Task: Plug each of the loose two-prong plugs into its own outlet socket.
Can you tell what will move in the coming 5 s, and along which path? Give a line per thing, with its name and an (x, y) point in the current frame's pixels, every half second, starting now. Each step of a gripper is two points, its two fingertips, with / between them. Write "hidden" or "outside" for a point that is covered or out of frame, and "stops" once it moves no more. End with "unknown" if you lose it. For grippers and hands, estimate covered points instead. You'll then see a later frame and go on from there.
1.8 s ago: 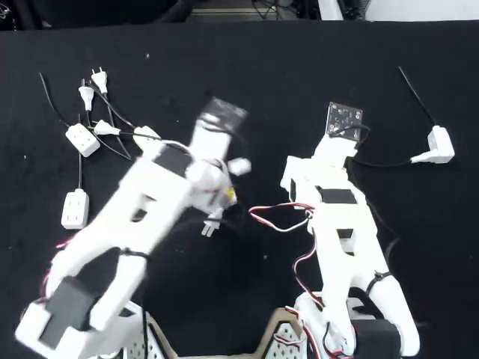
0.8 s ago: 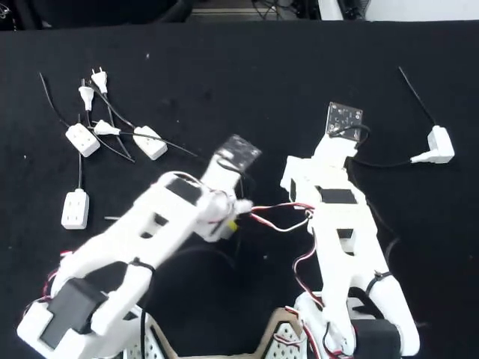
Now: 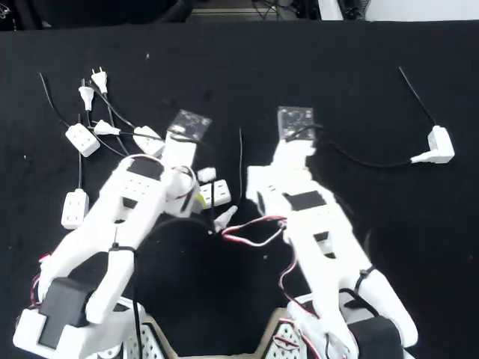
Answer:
white outlet socket with black cord: (213, 194) (210, 194) (210, 194) (209, 194) (209, 194) (209, 194) (209, 194) (212, 197) (227, 207) stops
white two-prong plug with black cord: (225, 218) (222, 221) (235, 214) (248, 208) (274, 198) (281, 201) stops
left gripper: (198, 206)/(188, 205) (180, 185)/(169, 188) (180, 184)/(169, 188) (180, 184)/(169, 188) (180, 184)/(168, 188) (180, 184)/(169, 188) (180, 186)/(170, 190) (186, 195)/(176, 198) (199, 214)/(188, 214) (198, 234)/(187, 231) (188, 217)/(178, 215)
right gripper: (268, 199)/(287, 197) (239, 206)/(259, 200) (250, 198)/(266, 195) (261, 191)/(272, 189) (279, 193)/(288, 191) (290, 201)/(304, 193) (302, 202)/(316, 192) (301, 210)/(315, 200) stops

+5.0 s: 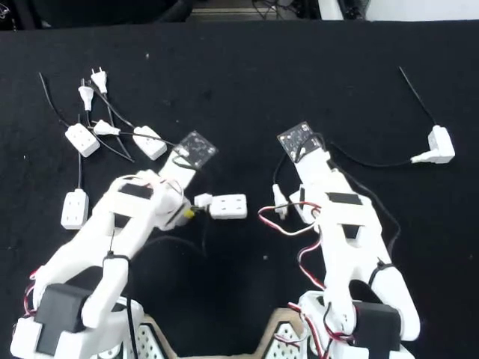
white two-prong plug with black cord: (280, 200) (280, 200) (280, 200) (280, 200) (278, 201) (274, 201) (270, 201) (269, 203) (269, 206) hidden hidden
left gripper: (188, 217)/(178, 215) (183, 212)/(174, 210) (172, 215)/(160, 211) (164, 194)/(152, 195) (162, 187)/(150, 190) (164, 189)/(152, 192) (165, 191)/(155, 195) (166, 192)/(156, 196) (166, 192)/(156, 196) (165, 192)/(155, 196) (162, 192)/(152, 196)
right gripper: (302, 210)/(317, 200) (302, 210)/(317, 200) (289, 211)/(304, 200) (292, 210)/(306, 200) (289, 210)/(304, 200) (284, 211)/(298, 200) (279, 211)/(293, 201) (276, 208)/(290, 196) (278, 207)/(287, 192) (279, 210)/(283, 193) (269, 205)/(274, 189)

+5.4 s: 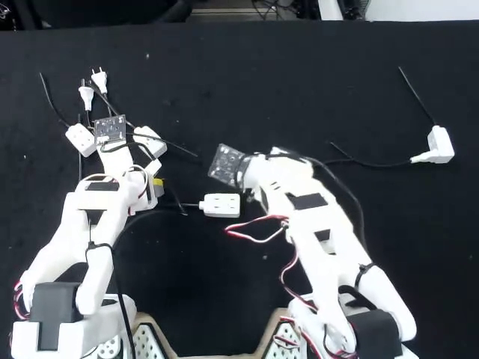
white two-prong plug with black cord: (257, 192) hidden hidden hidden (280, 187) (278, 195) (275, 207) hidden hidden hidden hidden
right gripper: (260, 202)/(267, 186) (263, 208)/(266, 192) (265, 212)/(265, 196) (273, 202)/(278, 187) (282, 198)/(291, 186) (283, 205)/(292, 195) (280, 215)/(290, 206) (277, 214)/(287, 205) (275, 214)/(284, 206) (251, 212)/(260, 203) (195, 210)/(202, 201)

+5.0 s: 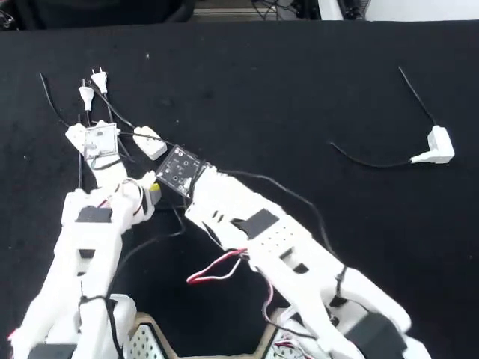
left gripper: (157, 188)/(147, 192) (153, 192)/(143, 195) (162, 186)/(152, 188) (168, 177)/(158, 182) stops
right gripper: (195, 210)/(202, 201) (179, 223)/(186, 214) (171, 227)/(179, 217) (170, 224)/(178, 214) (168, 219)/(176, 211) (166, 215)/(175, 208) (224, 208)/(233, 200) (280, 200)/(290, 195) (285, 207)/(295, 200) (290, 211)/(299, 204) (289, 215)/(298, 207)

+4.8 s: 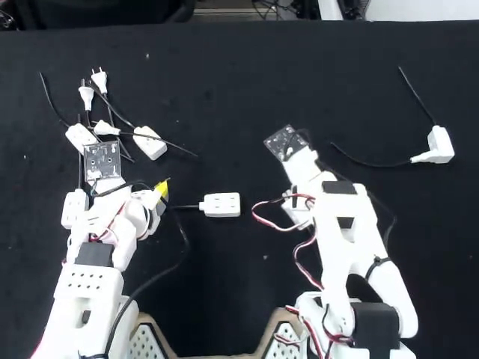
white two-prong plug with black cord: hidden hidden hidden (287, 208) (284, 211) (283, 213) (281, 214) (277, 217) (269, 223) (281, 214) (295, 199)
right gripper: (293, 214)/(302, 206) (285, 217)/(294, 208) (284, 222)/(293, 214) (287, 215)/(296, 207) (284, 217)/(293, 209) (283, 219)/(292, 211) (283, 220)/(292, 212) (278, 223)/(287, 215) (271, 229)/(280, 221) (282, 220)/(291, 212) (295, 205)/(304, 197)

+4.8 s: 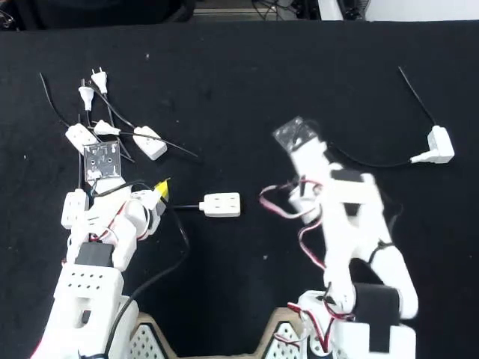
white two-prong plug with black cord: (298, 200) (290, 197) (289, 197) (286, 200) (284, 207) (275, 220) (266, 234) hidden hidden hidden hidden
right gripper: (298, 206)/(307, 198) (290, 203)/(299, 195) (289, 203)/(298, 195) (286, 206)/(296, 198) (284, 213)/(293, 204) (275, 225)/(284, 217) (264, 237)/(273, 228) (268, 228)/(277, 219) (274, 229)/(283, 220) (271, 232)/(280, 223) (276, 229)/(285, 220)

